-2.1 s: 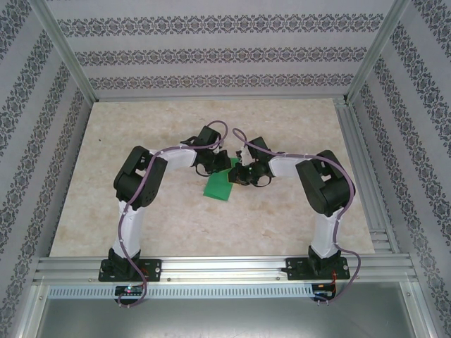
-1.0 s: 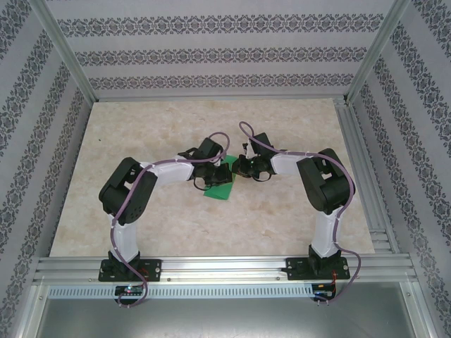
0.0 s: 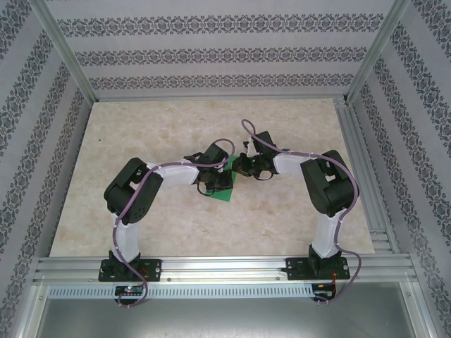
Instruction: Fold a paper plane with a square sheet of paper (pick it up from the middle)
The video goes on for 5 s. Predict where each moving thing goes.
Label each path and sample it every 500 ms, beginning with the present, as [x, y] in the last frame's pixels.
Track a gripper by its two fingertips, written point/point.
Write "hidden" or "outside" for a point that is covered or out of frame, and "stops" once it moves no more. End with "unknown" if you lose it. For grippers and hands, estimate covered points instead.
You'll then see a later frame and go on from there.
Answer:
robot's left gripper: [230, 188]/[230, 188] [230, 188]/[230, 188] [229, 188]/[230, 188] [230, 188]/[230, 188] [230, 188]/[230, 188] [230, 188]/[230, 188] [230, 188]/[230, 188] [230, 188]/[230, 188] [233, 185]/[235, 184] [233, 188]/[234, 187] [231, 197]/[232, 197]
robot's right gripper: [231, 170]/[233, 170] [233, 173]/[233, 173] [236, 166]/[237, 167] [243, 156]/[243, 156] [235, 157]/[236, 157] [236, 158]/[237, 159] [242, 155]/[243, 155] [231, 167]/[232, 167] stops

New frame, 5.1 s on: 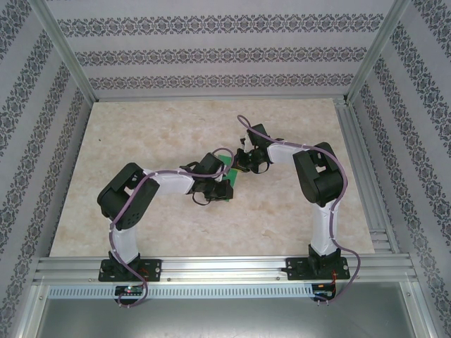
robot's left gripper: [230, 198]/[232, 198] [225, 200]/[229, 200] [202, 183]/[214, 179] [202, 190]/[216, 184] [208, 193]/[219, 188] [215, 189]/[223, 185] [224, 182]/[233, 177] stops
robot's right gripper: [231, 168]/[232, 168] [232, 166]/[234, 167] [232, 156]/[237, 158] [231, 163]/[238, 165] [232, 162]/[238, 164] [233, 162]/[239, 164] [233, 162]/[239, 164] [233, 162]/[239, 164] [231, 159]/[237, 161] [235, 165]/[240, 168] [234, 173]/[240, 175]

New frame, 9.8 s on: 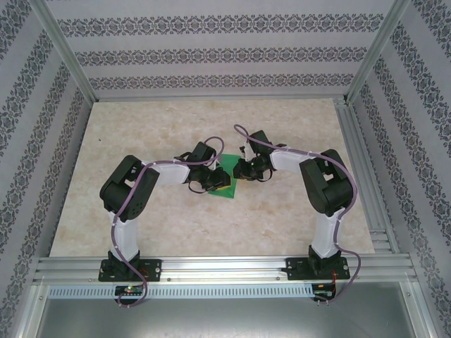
robot's left gripper: [227, 187]/[230, 185] [227, 187]/[230, 185] [227, 187]/[229, 185] [226, 184]/[229, 183] [223, 182]/[227, 180] [219, 179]/[223, 177] [217, 177]/[222, 176] [211, 170]/[217, 168] [218, 174]/[222, 172] [219, 178]/[221, 177] [218, 178]/[220, 178]

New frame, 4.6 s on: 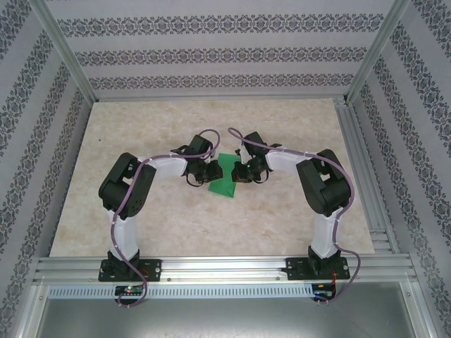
robot's right gripper: [233, 181]/[234, 181] [227, 179]/[228, 179] [226, 191]/[227, 191] [227, 191]/[229, 191] [228, 192]/[229, 192] [230, 193]/[231, 193] [224, 187]/[226, 187] [224, 191]/[226, 191] [226, 193]/[228, 193] [230, 198]/[232, 197] [229, 189]/[231, 189]

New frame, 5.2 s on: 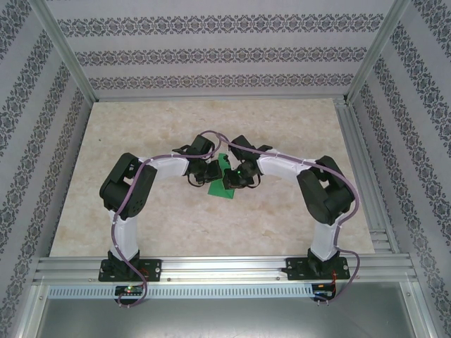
green folded paper: [225, 176] [225, 176] [225, 176] [225, 176] [225, 175] [225, 175] [225, 175] [225, 175] [220, 165] [201, 148] [186, 151]
robot's left gripper: [218, 179]/[220, 178] [218, 179]/[220, 178] [218, 179]/[220, 178] [219, 178]/[221, 177] [216, 180]/[222, 178] [217, 182]/[225, 179] [220, 183]/[229, 177] [225, 181]/[228, 179] [221, 176]/[221, 176] [198, 151]/[198, 151] [194, 167]/[195, 167]
robot's right gripper: [225, 188]/[227, 188] [224, 192]/[226, 192] [228, 197]/[230, 197] [234, 190]/[237, 190] [230, 174]/[236, 175] [230, 176]/[233, 177] [235, 177]/[236, 177] [235, 176]/[236, 177] [241, 158]/[256, 163] [255, 153]/[273, 159] [263, 152]/[281, 160]

